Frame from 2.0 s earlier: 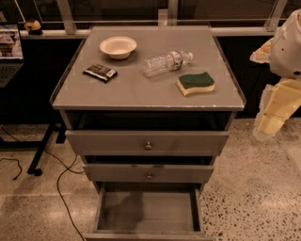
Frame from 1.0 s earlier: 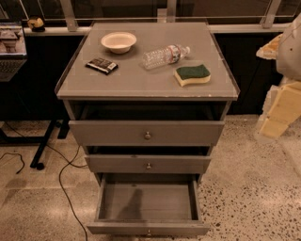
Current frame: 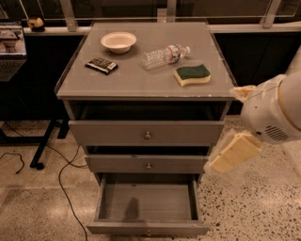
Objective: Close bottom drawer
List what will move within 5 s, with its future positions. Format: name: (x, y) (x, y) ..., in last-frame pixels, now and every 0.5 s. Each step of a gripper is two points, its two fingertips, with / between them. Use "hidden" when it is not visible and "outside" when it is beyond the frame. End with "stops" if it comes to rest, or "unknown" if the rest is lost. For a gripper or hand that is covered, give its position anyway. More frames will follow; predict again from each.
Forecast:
gray drawer with knob: (148, 205) (148, 202) (148, 195) stops
robot gripper: (230, 92)/(208, 169) (213, 103)/(192, 173) (207, 109)/(187, 175) (202, 124)/(183, 182) (197, 140)/(178, 189) (191, 154)/(177, 189) (182, 168)/(180, 174) (182, 169)/(181, 173) (190, 181)/(189, 184) (198, 196)/(197, 199) (200, 207)/(200, 210)

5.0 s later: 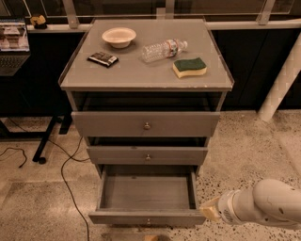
robot gripper: (200, 207)/(200, 210) (193, 205)/(193, 209) (191, 205)/(190, 208) (189, 207)/(189, 210) (186, 211)/(186, 214) (183, 214)/(183, 217) (179, 216)/(179, 219) (179, 216)/(178, 219) (180, 216)/(179, 219) (181, 217)/(181, 220) (185, 218)/(184, 221)

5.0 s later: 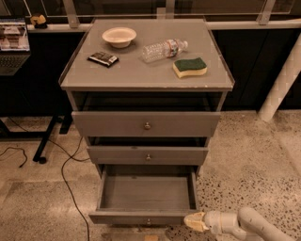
gray drawer with knob: (148, 195) (148, 195) (148, 195) (148, 195) (148, 194) (148, 191) (148, 189) (148, 187) (148, 185) (148, 184) (149, 183)
robot gripper: (185, 218)/(184, 221) (186, 220)/(185, 223) (187, 221)/(186, 225) (186, 222)/(186, 225) (184, 219)/(184, 222) (181, 213)/(181, 217) (179, 210)/(179, 213) (178, 207)/(178, 210) (178, 205)/(177, 208) (178, 204)/(177, 207) (178, 202)/(178, 205)

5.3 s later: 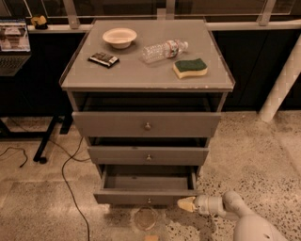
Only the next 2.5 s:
gray drawer with knob: (149, 182) (148, 179) (148, 177) (148, 176) (148, 173) (148, 176)
robot gripper: (178, 201)/(178, 204) (175, 196)/(175, 199) (173, 192)/(173, 194) (173, 189)/(173, 192) (173, 184)/(173, 187) (173, 187)/(173, 189)

